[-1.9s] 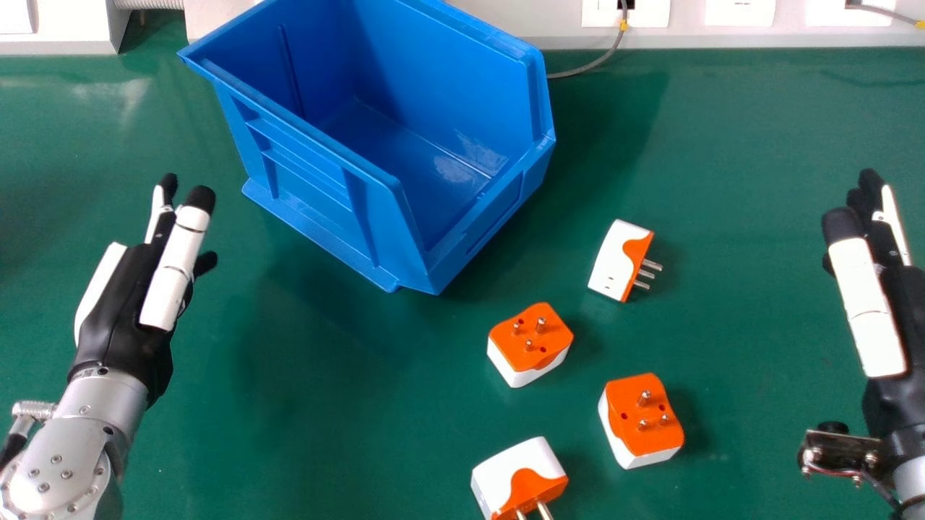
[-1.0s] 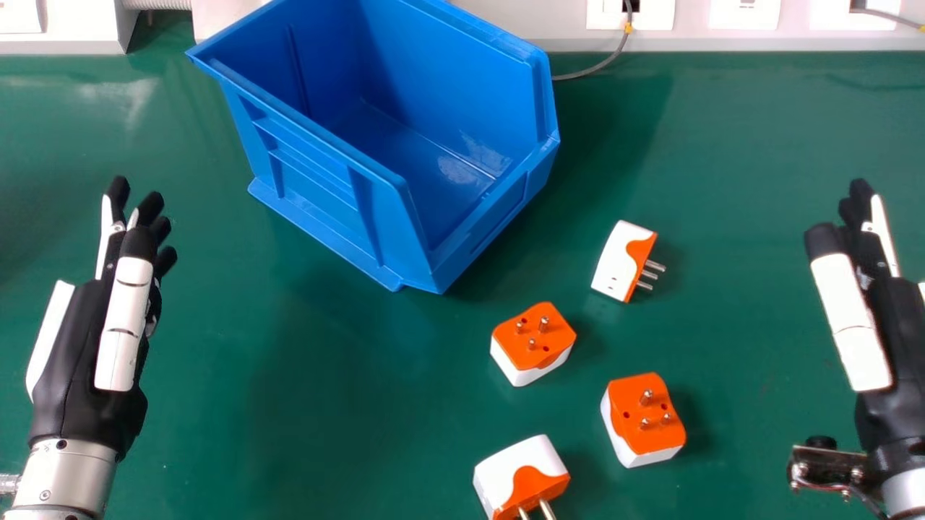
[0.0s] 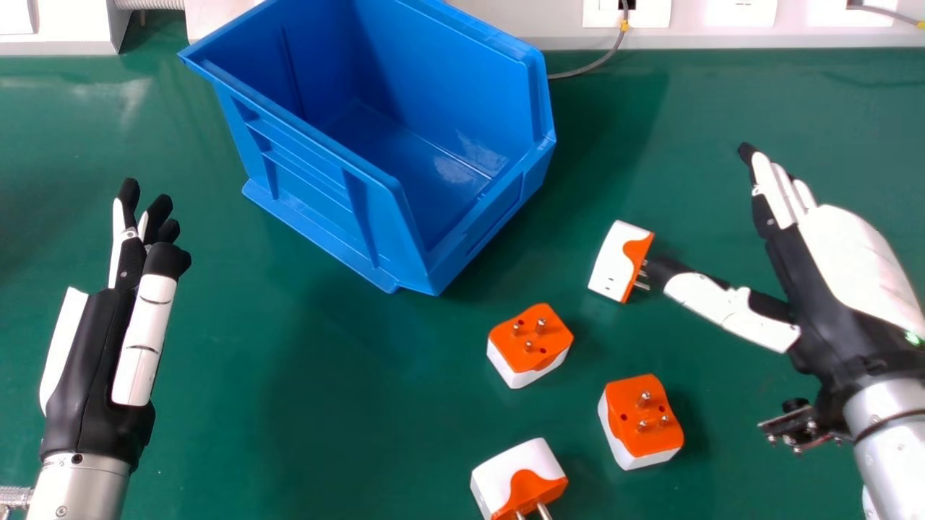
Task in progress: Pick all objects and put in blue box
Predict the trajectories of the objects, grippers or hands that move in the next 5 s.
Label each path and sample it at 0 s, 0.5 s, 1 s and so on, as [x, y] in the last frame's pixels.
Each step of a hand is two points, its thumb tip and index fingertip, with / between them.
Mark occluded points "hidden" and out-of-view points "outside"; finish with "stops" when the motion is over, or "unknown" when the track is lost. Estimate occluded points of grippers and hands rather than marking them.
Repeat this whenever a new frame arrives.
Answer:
left robot hand: [171, 253]/[130, 185] [166, 250]/[128, 185] [164, 244]/[129, 185] [162, 240]/[127, 180] [161, 243]/[126, 186] [159, 244]/[125, 190] [155, 245]/[122, 190] [153, 250]/[119, 193] [149, 260]/[113, 198] stops
right robot hand: [653, 267]/[746, 149] [622, 293]/[701, 155] [616, 312]/[684, 176] [604, 323]/[660, 193] [601, 328]/[648, 205] [600, 327]/[643, 212] [602, 318]/[645, 210] [600, 312]/[642, 212] [594, 311]/[633, 214] [598, 306]/[636, 215] [594, 285]/[630, 218]

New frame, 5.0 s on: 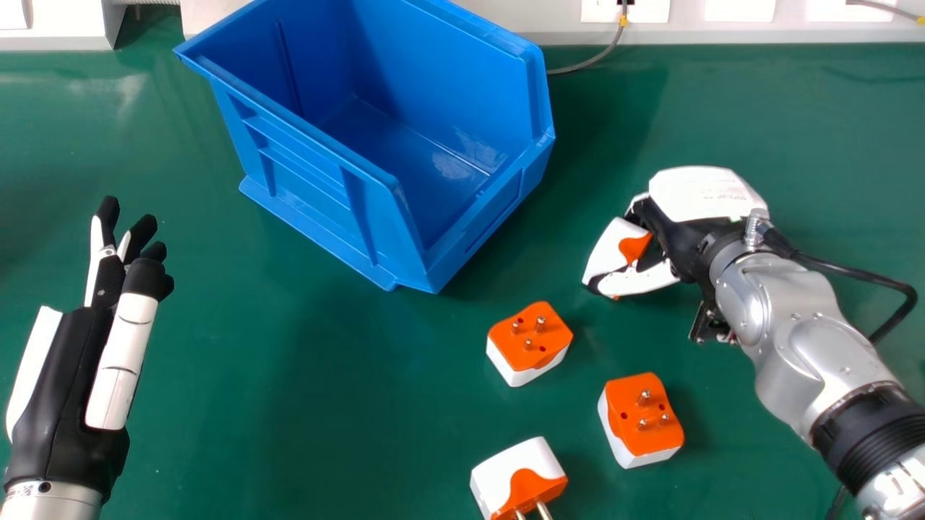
white and orange plug adapter: [619, 259] [622, 260] [625, 261] [635, 234] [647, 200] [585, 164] [502, 130] [442, 101] [428, 104] [433, 121] [431, 136]
left robot hand: [149, 267]/[110, 202] [153, 266]/[113, 198] [157, 265]/[116, 194] [164, 260]/[123, 191] [172, 254]/[131, 188] [185, 249]/[142, 186] [195, 246]/[150, 183] [197, 248]/[153, 185] [192, 258]/[148, 192] [190, 264]/[144, 192] [196, 266]/[146, 188]
right robot hand: [594, 285]/[630, 218] [610, 292]/[630, 221] [626, 300]/[630, 223] [637, 281]/[640, 191] [647, 255]/[652, 150] [593, 224]/[587, 107] [516, 189]/[502, 71] [455, 156]/[443, 48] [441, 154]/[427, 54] [447, 169]/[430, 72] [447, 181]/[427, 88]

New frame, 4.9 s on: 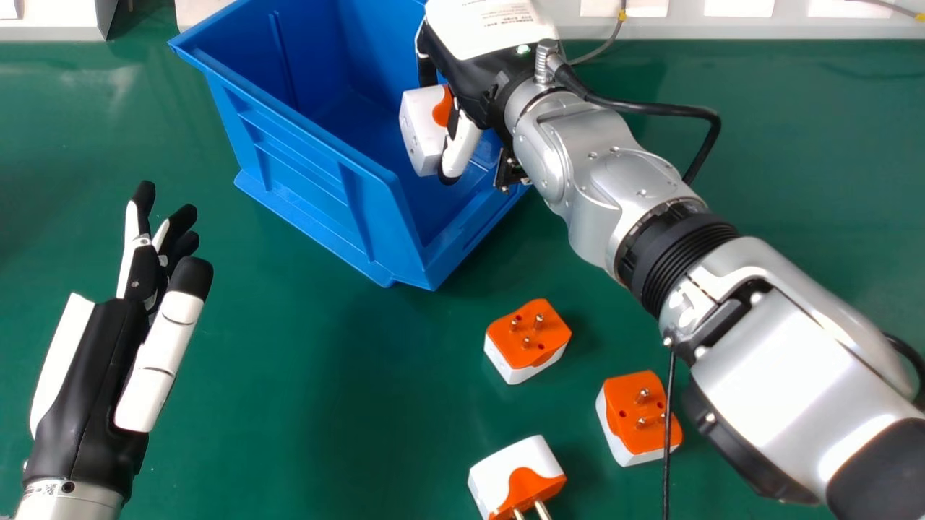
white and orange plug adapter: [431, 130] [431, 159] [432, 170] [430, 175] [429, 180] [418, 195] [412, 204] stops
left robot hand: [195, 266]/[146, 188] [198, 266]/[146, 189] [197, 277]/[143, 199] [201, 277]/[147, 197] [205, 277]/[150, 195] [211, 274]/[156, 191] [219, 268]/[164, 187] [227, 255]/[174, 183] [236, 235]/[183, 169] [240, 214]/[191, 156] [228, 212]/[183, 157]
right robot hand: [447, 176]/[428, 82] [451, 202]/[425, 111] [451, 215]/[426, 126] [449, 221]/[425, 132] [446, 227]/[424, 138] [426, 211]/[413, 117] [411, 193]/[400, 81] [411, 170]/[404, 43] [439, 122]/[454, 10] [513, 114]/[538, 12] [576, 224]/[584, 100]

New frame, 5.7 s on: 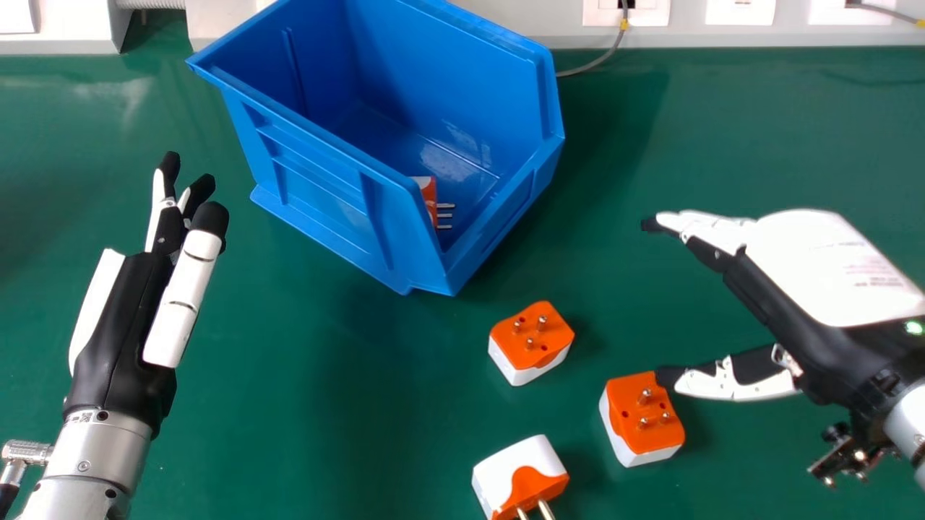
white and orange plug adapter: [640, 420] [640, 420] [640, 420] [638, 414] [628, 406] [614, 398] [606, 393] stops
left robot hand: [212, 209]/[171, 159] [205, 207]/[166, 156] [197, 204]/[162, 153] [192, 199]/[158, 148] [191, 192]/[158, 142] [192, 189]/[159, 138] [194, 188]/[160, 137] [194, 185]/[161, 135] [194, 183]/[162, 133] [195, 181]/[162, 134] [199, 174]/[164, 125]
right robot hand: [663, 377]/[649, 224] [655, 412]/[632, 267] [647, 448]/[614, 311] [656, 442]/[624, 311] [683, 464]/[648, 343] [695, 471]/[653, 356] [699, 472]/[653, 360] [677, 450]/[643, 328] [660, 430]/[631, 296] [650, 443]/[608, 299] [646, 470]/[597, 329]

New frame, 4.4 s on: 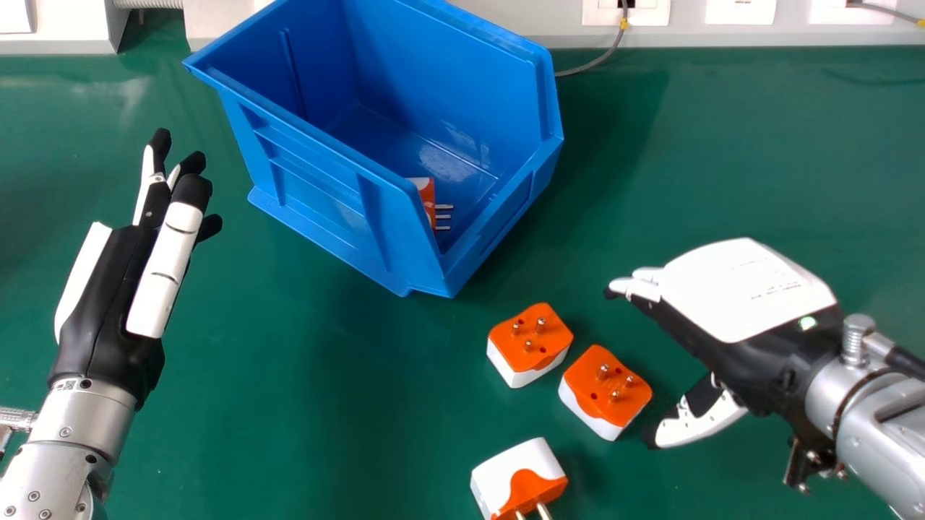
white and orange plug adapter: [606, 393] [606, 393] [606, 393] [606, 393] [606, 393] [606, 393] [605, 392] [603, 386] [596, 365] stops
left robot hand: [194, 182]/[162, 136] [198, 175]/[163, 126] [204, 173]/[167, 123] [210, 171]/[171, 121] [215, 179]/[173, 128] [218, 201]/[173, 149] [182, 243]/[134, 189] [153, 266]/[100, 208] [150, 273]/[100, 214] [149, 275]/[98, 216] [162, 266]/[106, 207]
right robot hand: [650, 436]/[610, 292] [647, 471]/[598, 328] [642, 468]/[592, 332] [636, 465]/[585, 336] [633, 461]/[584, 335] [634, 455]/[593, 326] [626, 453]/[589, 326] [613, 441]/[583, 321] [609, 419]/[584, 300] [610, 411]/[582, 295] [623, 417]/[585, 305]

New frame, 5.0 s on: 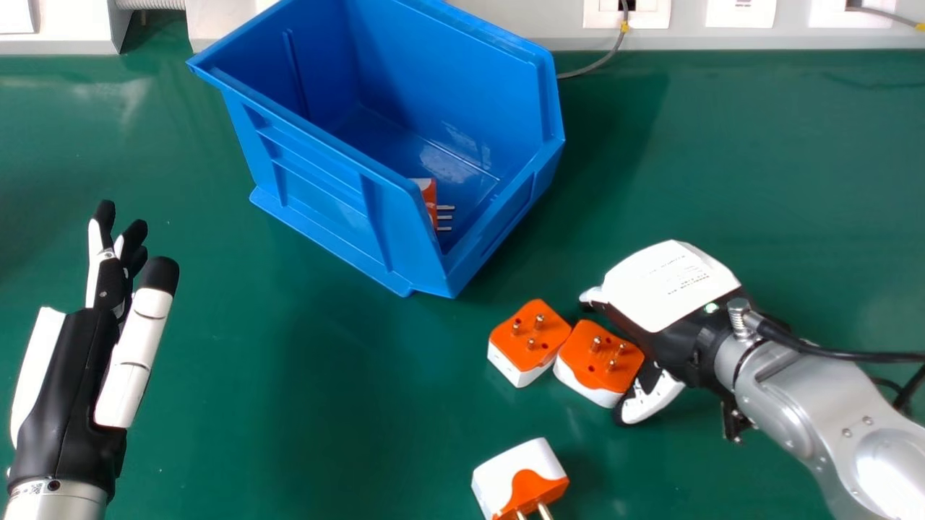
white and orange plug adapter: [598, 363] [598, 363] [598, 363] [593, 362] [591, 361] [591, 361] [588, 361] [588, 370] [602, 378] [616, 385] [623, 383]
left robot hand: [162, 266]/[106, 207] [173, 264]/[113, 207] [176, 263]/[116, 211] [180, 261]/[121, 209] [182, 258]/[124, 206] [182, 257]/[124, 204] [186, 253]/[127, 199] [191, 256]/[123, 202] [192, 254]/[125, 201] stops
right robot hand: [623, 417]/[585, 305] [630, 419]/[590, 311] [623, 416]/[587, 311] [618, 417]/[581, 311] [615, 418]/[571, 310] [613, 419]/[564, 311] [610, 416]/[561, 316] [620, 422]/[567, 322] [634, 427]/[587, 332] [649, 432]/[608, 342] [655, 428]/[623, 342]

